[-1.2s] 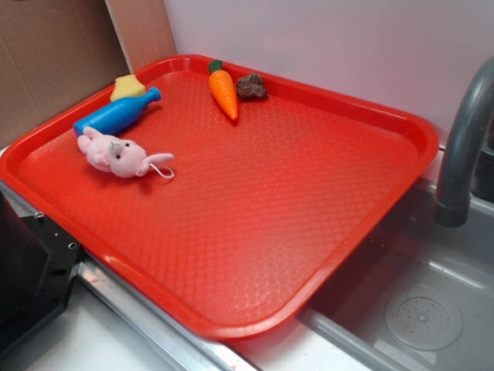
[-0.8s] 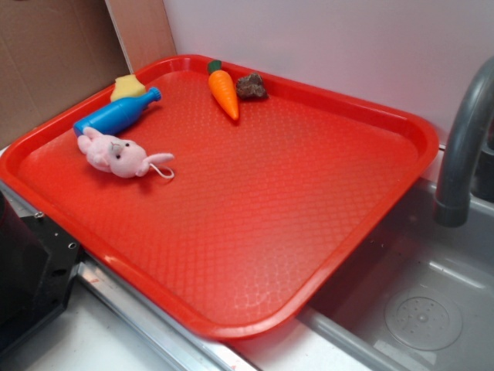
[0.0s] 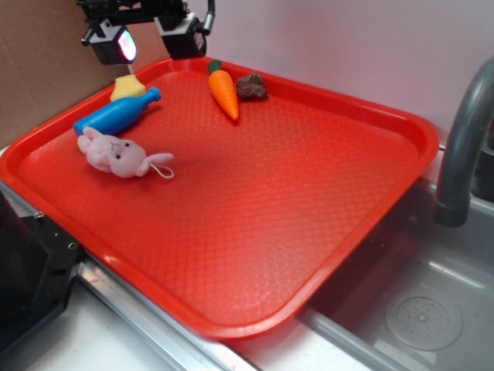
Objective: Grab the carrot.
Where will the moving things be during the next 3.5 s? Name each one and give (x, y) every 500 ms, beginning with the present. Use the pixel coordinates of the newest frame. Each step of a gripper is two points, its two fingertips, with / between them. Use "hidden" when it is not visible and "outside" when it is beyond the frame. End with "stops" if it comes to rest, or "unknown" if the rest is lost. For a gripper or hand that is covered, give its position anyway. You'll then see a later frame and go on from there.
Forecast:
orange toy carrot: (223, 89) (223, 89) (223, 89) (223, 89) (223, 89) (210, 60) (198, 31) (188, 8)
robot's right gripper: (136, 62)/(191, 56) (137, 62)/(192, 56) (179, 78)/(232, 67) (197, 95)/(247, 87) (205, 111)/(253, 105) (186, 117)/(215, 114) (176, 95)/(207, 92) (195, 2)/outside

